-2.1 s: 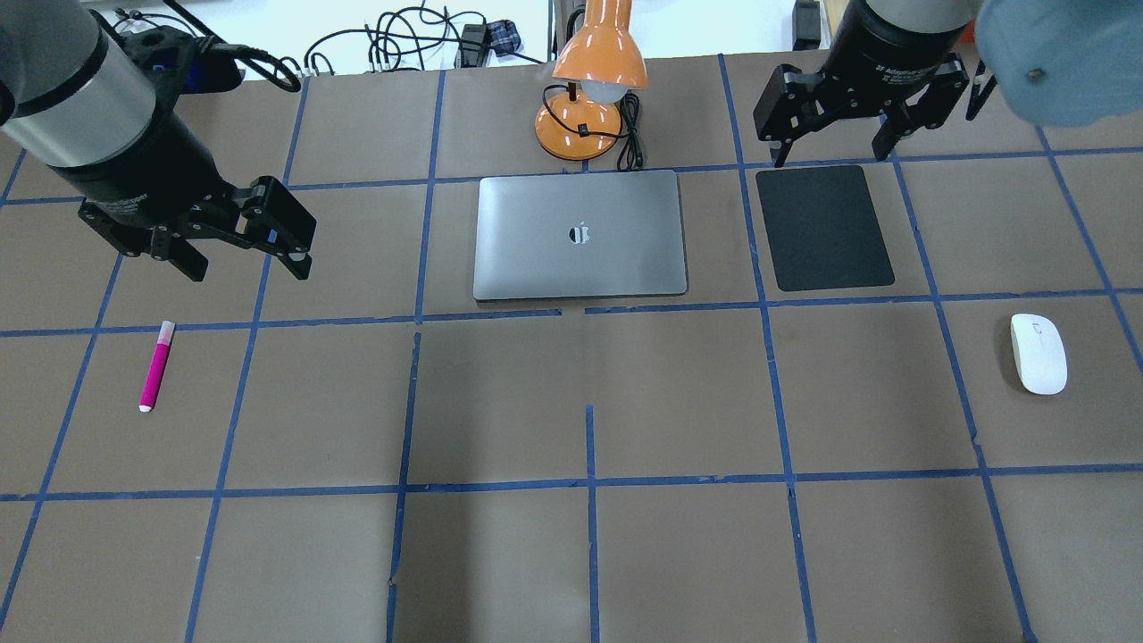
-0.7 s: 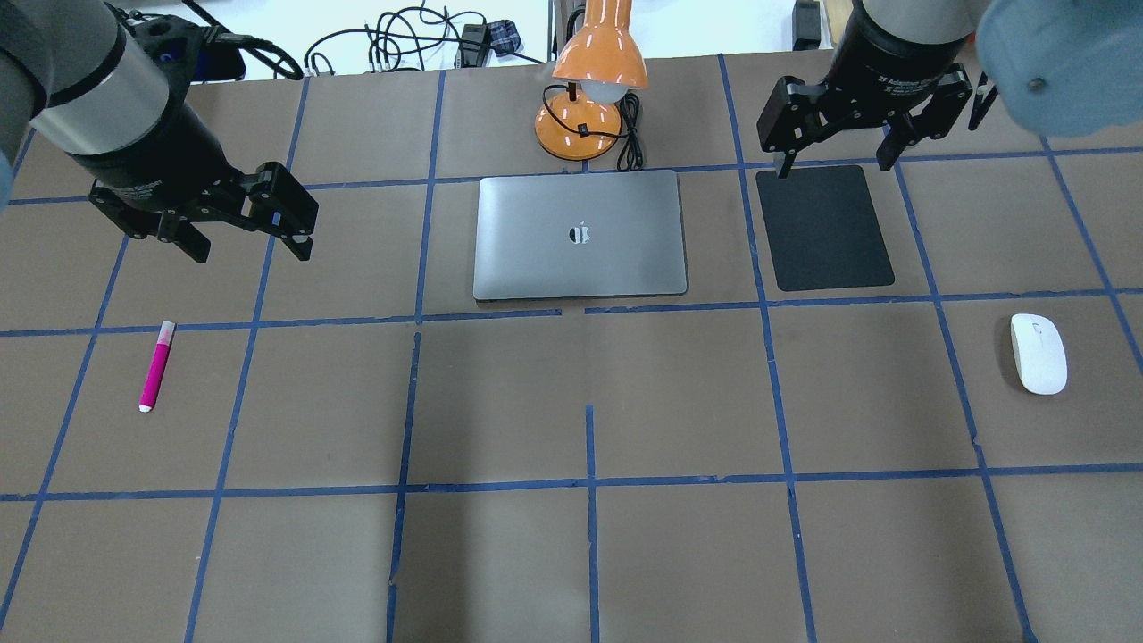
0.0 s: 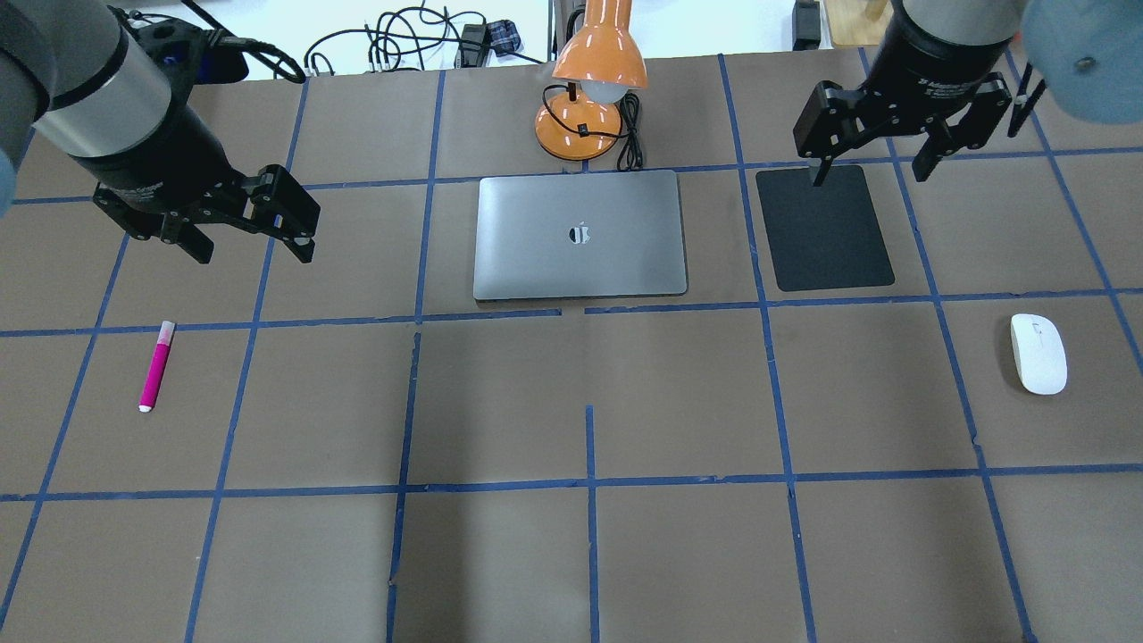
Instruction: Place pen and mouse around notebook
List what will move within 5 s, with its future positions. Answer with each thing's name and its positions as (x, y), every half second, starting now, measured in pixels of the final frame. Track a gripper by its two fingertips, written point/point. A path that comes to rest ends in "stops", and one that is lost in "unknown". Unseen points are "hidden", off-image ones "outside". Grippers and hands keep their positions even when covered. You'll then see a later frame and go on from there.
pink pen: (155, 366) (155, 366) (155, 366) (155, 366) (155, 366) (155, 366) (155, 366) (155, 366) (155, 366) (149, 365) (136, 351)
white computer mouse: (1038, 354) (1038, 354) (1038, 354) (1038, 354) (1038, 354) (1038, 354) (1045, 350) (1027, 302) (914, 231) (840, 215) (816, 227)
robot's left gripper: (216, 256)/(308, 255) (217, 256)/(309, 254) (137, 253)/(225, 238) (63, 266)/(139, 260) (54, 317)/(120, 318) (95, 355)/(154, 356) (116, 364)/(171, 363) (128, 365)/(179, 364) (137, 366)/(177, 366) (152, 367)/(163, 367) (135, 351)/(146, 352)
robot's right gripper: (820, 178)/(915, 175) (955, 223)/(1041, 220) (1007, 296)/(1084, 298) (1007, 338)/(1075, 342) (1006, 346)/(1071, 348) (1013, 356)/(1074, 355) (1029, 364)/(1073, 362) (1025, 325)/(1071, 320) (900, 243)/(942, 234) (817, 225)/(855, 218) (798, 236)/(836, 230)

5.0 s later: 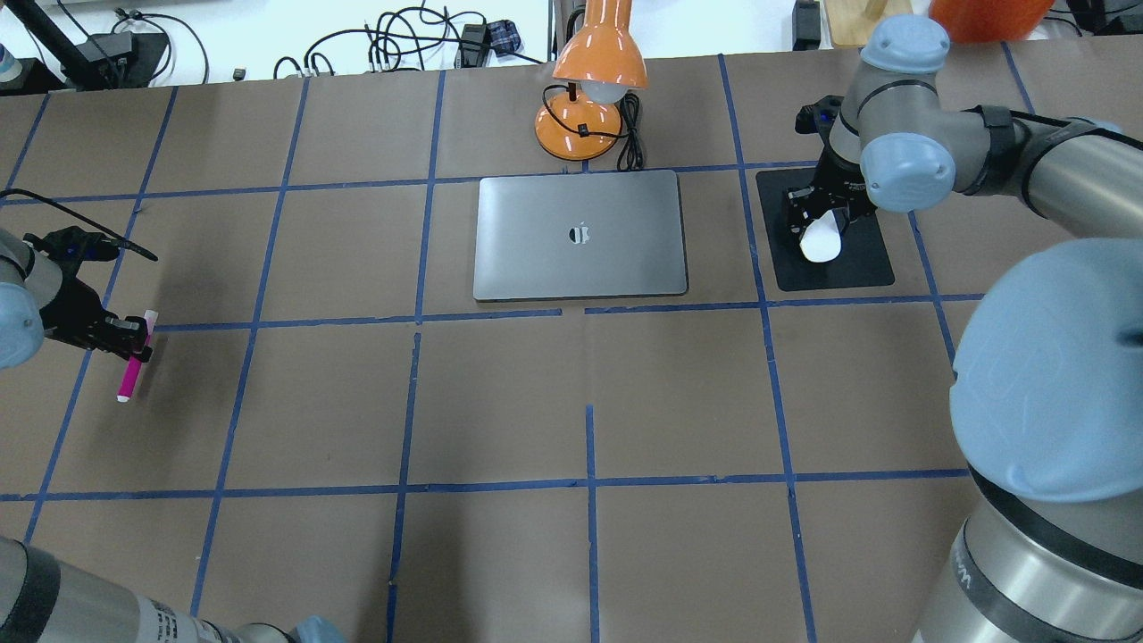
pink pen: (136, 355) (154, 308) (231, 281) (333, 270) (418, 273) (488, 290) (543, 321) (572, 345) (578, 357) (587, 364) (588, 367)
robot's left gripper: (137, 355)/(148, 355) (145, 305)/(157, 304) (229, 281)/(241, 276) (340, 269)/(349, 261) (418, 276)/(426, 267) (485, 296)/(491, 286) (539, 329)/(543, 318) (566, 353)/(568, 342) (573, 365)/(576, 354) (580, 371)/(583, 361) (582, 378)/(586, 363)
robot's right gripper: (798, 235)/(836, 230) (797, 233)/(844, 228) (810, 191)/(876, 185) (812, 183)/(894, 173) (794, 195)/(891, 190) (768, 199)/(862, 194) (787, 195)/(877, 194) stops

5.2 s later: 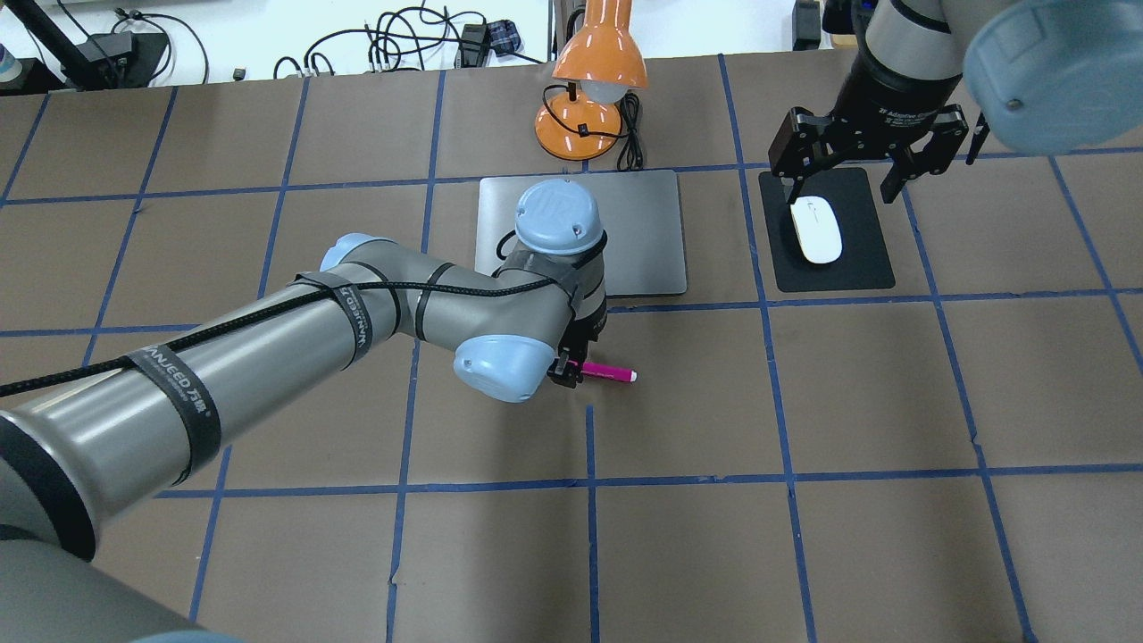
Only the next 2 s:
robot's left gripper: (574, 377)/(587, 342) (506, 332)/(551, 288) (401, 278)/(467, 257) (297, 250)/(377, 235) (236, 234)/(325, 226)

